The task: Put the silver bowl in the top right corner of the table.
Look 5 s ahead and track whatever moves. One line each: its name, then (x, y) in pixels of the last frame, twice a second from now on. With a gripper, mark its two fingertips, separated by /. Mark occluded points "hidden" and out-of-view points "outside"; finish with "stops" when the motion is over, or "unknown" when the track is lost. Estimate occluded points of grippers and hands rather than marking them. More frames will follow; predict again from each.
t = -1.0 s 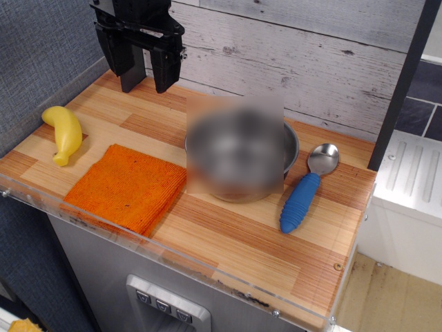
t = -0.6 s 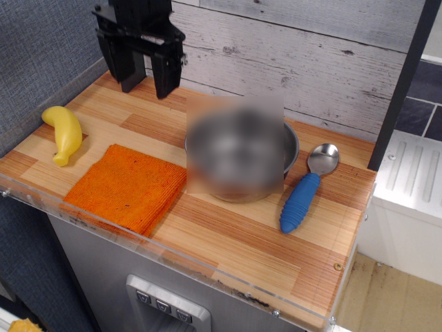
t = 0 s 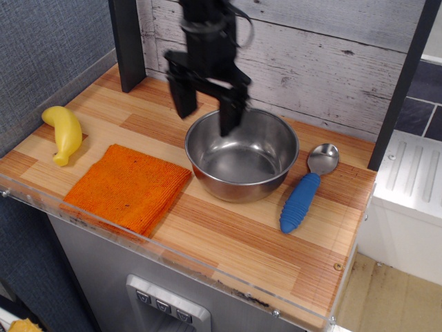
silver bowl: (242, 154) (229, 146) (227, 144) (227, 144) (227, 144) (241, 151) (253, 156) (198, 100) (124, 107) (140, 101) (144, 101)
black robot gripper: (185, 116)/(227, 134) (189, 127)/(225, 146) (192, 104)/(230, 124) (168, 103)/(205, 121) (168, 116)/(204, 136) (185, 131)/(199, 140) (205, 124)/(213, 129) (150, 74)/(157, 79) (76, 87)/(83, 91) (92, 87)/(98, 89) (96, 89)/(103, 92)

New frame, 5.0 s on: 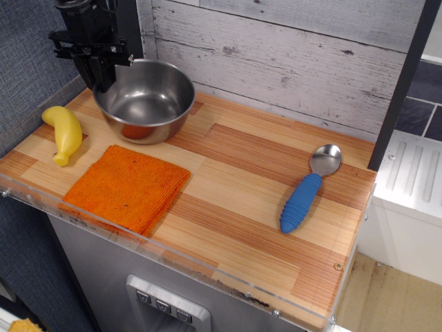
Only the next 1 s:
black robot gripper: (96, 89)/(103, 92) (107, 69)/(132, 76) (118, 48)/(162, 59)

